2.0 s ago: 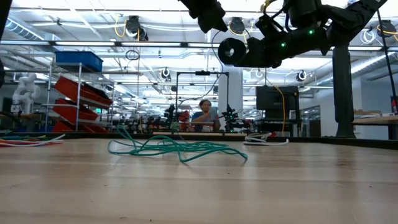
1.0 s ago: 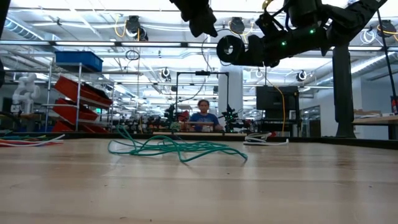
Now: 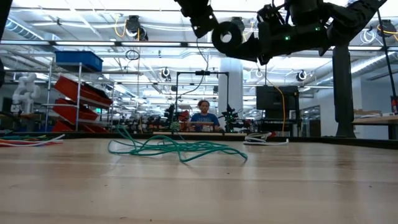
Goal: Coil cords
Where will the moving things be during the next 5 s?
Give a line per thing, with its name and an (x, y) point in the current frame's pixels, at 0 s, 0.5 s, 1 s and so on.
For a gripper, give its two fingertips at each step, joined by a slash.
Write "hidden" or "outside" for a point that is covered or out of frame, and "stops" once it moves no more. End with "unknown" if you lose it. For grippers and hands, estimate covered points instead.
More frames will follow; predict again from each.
black spool: (226, 37) (228, 47) (228, 47) (229, 35) (232, 42) (230, 51) (229, 55) stops
robot's left gripper: (212, 27)/(212, 27) (204, 10)/(204, 10) (194, 32)/(194, 32) (201, 56)/(201, 56) (223, 62)/(223, 62) (227, 72)/(230, 73) (214, 91)/(219, 91) (214, 107)/(218, 107) (213, 104)/(218, 103) (213, 114)/(217, 114) (210, 110)/(214, 110)
robot's right gripper: (227, 54)/(227, 54) (231, 63)/(231, 63) (231, 62)/(231, 62) (230, 51)/(230, 51) (235, 56)/(235, 56) (233, 66)/(233, 66) stops

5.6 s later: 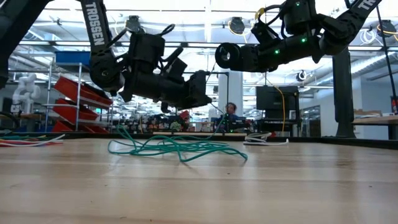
robot's left gripper: (208, 102)/(212, 100) (204, 106)/(208, 104) (210, 107)/(214, 105) (213, 106)/(217, 104) (211, 102)/(215, 100) (209, 105)/(210, 105) (213, 101)/(213, 101) (228, 97)/(229, 97) (238, 100)/(238, 100) (220, 98)/(220, 98) (223, 94)/(223, 94)

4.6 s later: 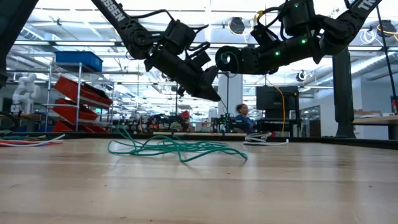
black spool: (228, 59) (231, 58) (234, 58) (233, 58) (233, 61) (234, 63) (225, 66) (221, 63) (219, 61) stops
robot's left gripper: (220, 99)/(220, 99) (223, 88)/(223, 88) (222, 58)/(222, 58) (218, 62)/(218, 62) (217, 61)/(217, 61) (221, 50)/(221, 50) (221, 45)/(221, 45) (219, 39)/(219, 39) (213, 41)/(213, 41) (216, 42)/(216, 42) (218, 44)/(218, 44)
robot's right gripper: (232, 71)/(232, 71) (232, 72)/(232, 72) (232, 72)/(232, 72) (231, 71)/(231, 71) (232, 75)/(232, 75) (233, 76)/(233, 76) (223, 81)/(223, 81) (220, 78)/(220, 78) (217, 76)/(217, 76) stops

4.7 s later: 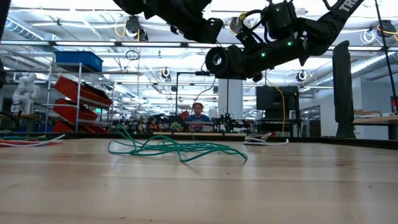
black spool: (219, 60) (219, 60) (218, 60) (218, 59) (217, 58) (218, 56) (218, 54) (217, 54) (216, 53) stops
robot's left gripper: (216, 41)/(216, 41) (221, 43)/(221, 43) (222, 43)/(222, 43) (211, 47)/(211, 47) (209, 48)/(209, 48) (205, 50)/(205, 50) (206, 47)/(206, 47) (202, 48)/(203, 49) (204, 44)/(205, 45) (190, 65)/(191, 66) (180, 68)/(181, 67)
robot's right gripper: (217, 76)/(217, 76) (217, 76)/(217, 76) (216, 75)/(216, 75) (216, 76)/(216, 76) (215, 75)/(215, 75) (214, 73)/(214, 73) (214, 71)/(214, 71) (213, 71)/(213, 71) (212, 69)/(212, 69) stops

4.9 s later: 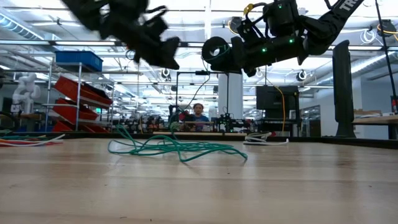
robot's left gripper: (179, 68)/(180, 68) (194, 70)/(194, 68) (204, 73)/(204, 71) (207, 51)/(207, 49) (210, 56)/(210, 54) (205, 58)/(206, 55) (215, 54)/(216, 52) (219, 54)/(219, 52) (208, 46)/(209, 47) (210, 42)/(211, 44) (211, 40)/(215, 45)

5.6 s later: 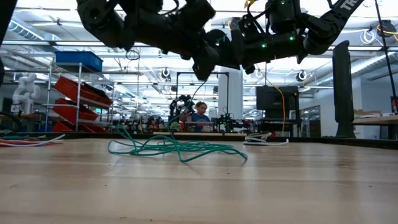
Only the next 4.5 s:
black spool: (216, 43) (216, 43) (216, 43) (216, 43) (216, 41) (217, 38) (217, 31) stops
robot's left gripper: (225, 51)/(228, 56) (223, 41)/(226, 47) (219, 37)/(222, 43) (214, 41)/(218, 47) (223, 46)/(227, 51) (226, 50)/(231, 55) (225, 51)/(230, 56) (216, 48)/(221, 53) (211, 47)/(215, 52) (211, 48)/(217, 55)
robot's right gripper: (211, 61)/(211, 61) (210, 61)/(210, 61) (210, 62)/(210, 62) (210, 61)/(210, 61) (210, 61)/(210, 61) (210, 58)/(210, 58) (209, 47)/(209, 47) stops

